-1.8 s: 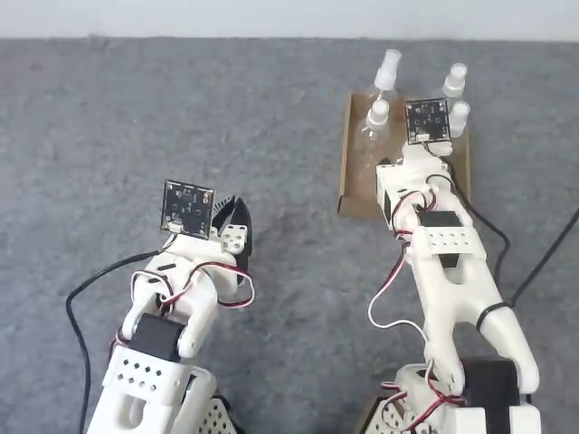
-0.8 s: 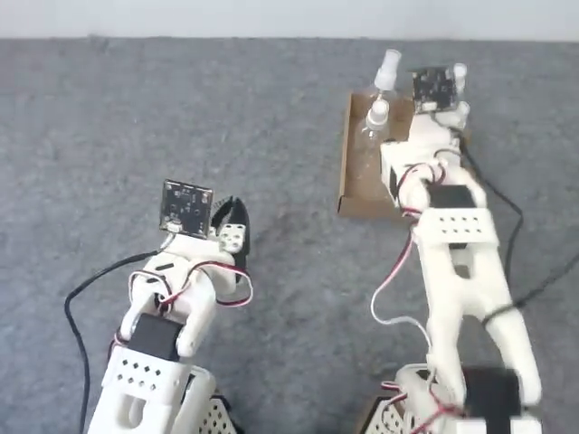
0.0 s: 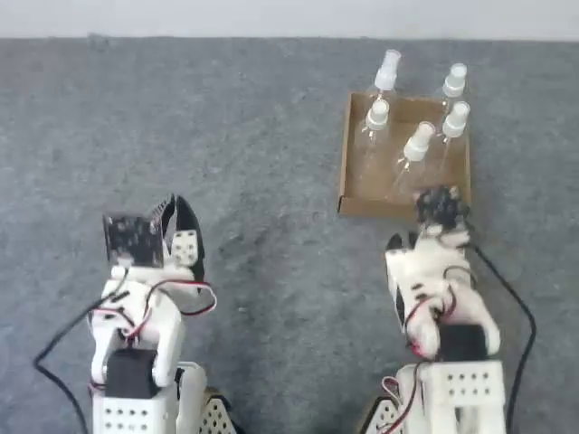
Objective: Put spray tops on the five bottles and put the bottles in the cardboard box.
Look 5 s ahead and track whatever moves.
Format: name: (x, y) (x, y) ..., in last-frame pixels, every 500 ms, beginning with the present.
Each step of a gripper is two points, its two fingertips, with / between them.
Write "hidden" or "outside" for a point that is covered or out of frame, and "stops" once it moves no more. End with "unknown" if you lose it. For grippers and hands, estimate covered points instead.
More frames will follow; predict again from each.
left gripper: (173, 194)/(179, 196) (185, 246)/(191, 247) (191, 271)/(197, 271) stops
right gripper: (397, 234)/(412, 231) (392, 263)/(404, 261) (390, 288)/(400, 286) (391, 298)/(399, 296) stops

